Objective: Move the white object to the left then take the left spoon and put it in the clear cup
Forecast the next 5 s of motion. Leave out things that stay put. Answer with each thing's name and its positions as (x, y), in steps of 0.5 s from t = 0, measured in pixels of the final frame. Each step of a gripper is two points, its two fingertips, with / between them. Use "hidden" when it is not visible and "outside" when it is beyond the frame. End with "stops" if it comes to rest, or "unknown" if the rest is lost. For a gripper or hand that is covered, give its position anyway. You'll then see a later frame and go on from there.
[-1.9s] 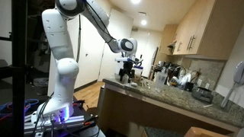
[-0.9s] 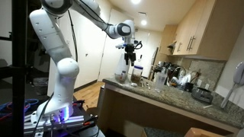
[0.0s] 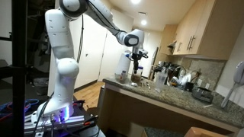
gripper: (136, 74)/(135, 70) (136, 77)/(136, 72) (135, 79)/(136, 75) (135, 82)/(136, 78) (135, 84)/(135, 79) (135, 86)/(135, 81) (133, 86)/(134, 83) (134, 85)/(134, 83) (134, 83)/(134, 83) (135, 83)/(135, 81) (136, 82)/(136, 77)

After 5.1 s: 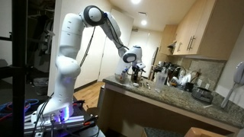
small white case: (136, 84) (136, 84) (136, 84) (136, 84) (136, 84) (136, 84) (136, 84) (136, 84) (136, 84) (136, 84) (134, 79)
gripper: (136, 83)/(137, 78) (137, 84)/(139, 79) (136, 85)/(138, 80) (135, 86)/(138, 81) (135, 87)/(137, 82) (134, 87)/(137, 83) (134, 87)/(136, 83) (134, 87)/(136, 83) (136, 87)/(137, 85) (136, 86)/(136, 84) (135, 83)/(136, 80)

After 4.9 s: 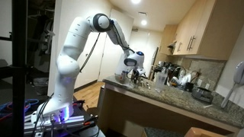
small white case: (135, 82) (133, 71) (120, 55) (116, 55) (114, 61) (112, 68) (111, 72) (111, 77) stops
gripper: (135, 83)/(136, 80) (135, 75)/(135, 72) (122, 55)/(121, 52) (116, 55)/(115, 52) (114, 65)/(114, 62) (112, 69)/(113, 66) (111, 73)/(111, 71) (111, 78)/(112, 76) stops

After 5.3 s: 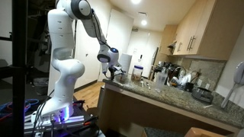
gripper: (112, 79)/(112, 76) (113, 80)/(112, 74) (114, 80)/(113, 75) (115, 80)/(114, 75) (108, 71)/(108, 66) (108, 57)/(106, 53) (115, 52)/(111, 49) (132, 50)/(127, 49) (131, 51)/(125, 50) (137, 49)/(130, 50) (135, 53)/(127, 54)

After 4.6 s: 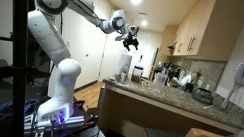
gripper: (137, 49)/(130, 50) (135, 56)/(127, 56) (139, 62)/(131, 62) (141, 66)/(132, 66) (145, 71)/(137, 71) (144, 71)/(135, 71) (143, 71)/(134, 71) (144, 73)/(135, 73) (144, 77)/(135, 77) (143, 77)/(135, 77) (144, 78)/(136, 78)

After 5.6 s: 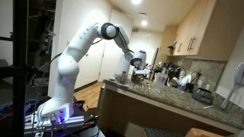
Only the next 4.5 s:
gripper: (143, 79)/(136, 79) (146, 81)/(138, 80) (146, 81)/(138, 81) (145, 83)/(137, 82) (144, 83)/(137, 82) (143, 82)/(136, 81) (143, 83)/(136, 81) (146, 83)/(138, 83) stops

